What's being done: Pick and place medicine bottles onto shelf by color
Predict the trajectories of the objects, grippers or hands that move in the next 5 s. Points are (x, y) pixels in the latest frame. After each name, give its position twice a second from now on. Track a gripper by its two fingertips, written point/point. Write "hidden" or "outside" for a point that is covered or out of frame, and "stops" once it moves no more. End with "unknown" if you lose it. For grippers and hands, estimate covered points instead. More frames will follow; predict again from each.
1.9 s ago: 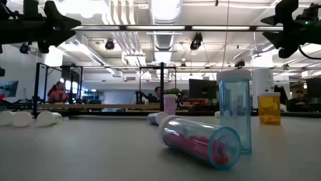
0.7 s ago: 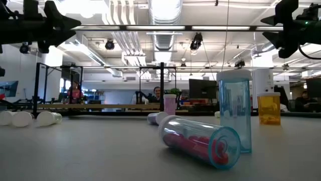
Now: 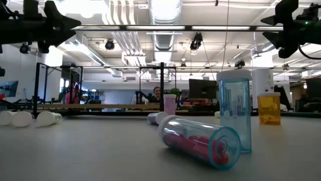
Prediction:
robot's left gripper: (80, 36)/(85, 28) (80, 36)/(85, 28) (80, 36)/(85, 28) (80, 36)/(85, 28) (80, 36)/(85, 28) (76, 33)/(82, 25) (85, 18)/(92, 11) (85, 37)/(96, 32) (61, 58)/(79, 57) (60, 77)/(82, 78) (53, 90)/(79, 91)

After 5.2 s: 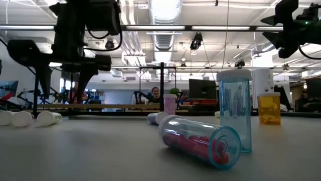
pale yellow pill bottle with white cap: (50, 119) (50, 119) (50, 119) (50, 119) (50, 119) (50, 119) (50, 119) (51, 118) (55, 118) (68, 116) (111, 93)
robot's left gripper: (48, 99)/(76, 100) (40, 114)/(70, 113) (34, 121)/(64, 120) (34, 123)/(64, 123) (32, 121)/(63, 120) (27, 124)/(59, 122) (33, 124)/(56, 123) (38, 123)/(52, 123) (42, 123)/(55, 122) (54, 123)/(66, 121) (100, 108)/(110, 102)

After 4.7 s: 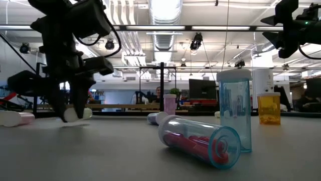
pale yellow pill bottle with white cap: (78, 114) (132, 79) (160, 37) (164, 20) (167, 7) (166, 4) hidden hidden hidden hidden hidden
robot's left gripper: (68, 121)/(79, 118) (129, 86)/(137, 76) (161, 43)/(165, 31) (169, 19)/(171, 6) (168, 9)/outside (169, 4)/outside outside outside outside outside outside
robot's right gripper: (254, 31)/(257, 41) (254, 31)/(257, 41) (254, 31)/(257, 41) (259, 32)/(261, 45) (251, 22)/(247, 37) (242, 41)/(241, 56) (244, 19)/(242, 34) outside/(233, 15) outside outside outside

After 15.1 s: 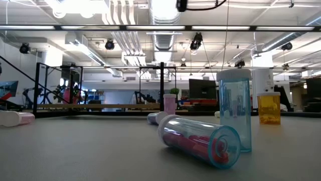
pale yellow pill bottle with white cap: hidden (128, 24) (108, 64) (94, 89) (89, 92) (85, 95) (82, 97) stops
robot's left gripper: outside (126, 25)/(127, 26) (105, 74)/(105, 74) (88, 90)/(89, 90) (83, 94)/(84, 95) (82, 94)/(81, 95) (81, 94)/(81, 95) (82, 94)/(82, 95) (79, 94)/(79, 95) stops
robot's right gripper: outside outside/(194, 9) (192, 8)/(198, 18) (194, 16)/(201, 24) stops

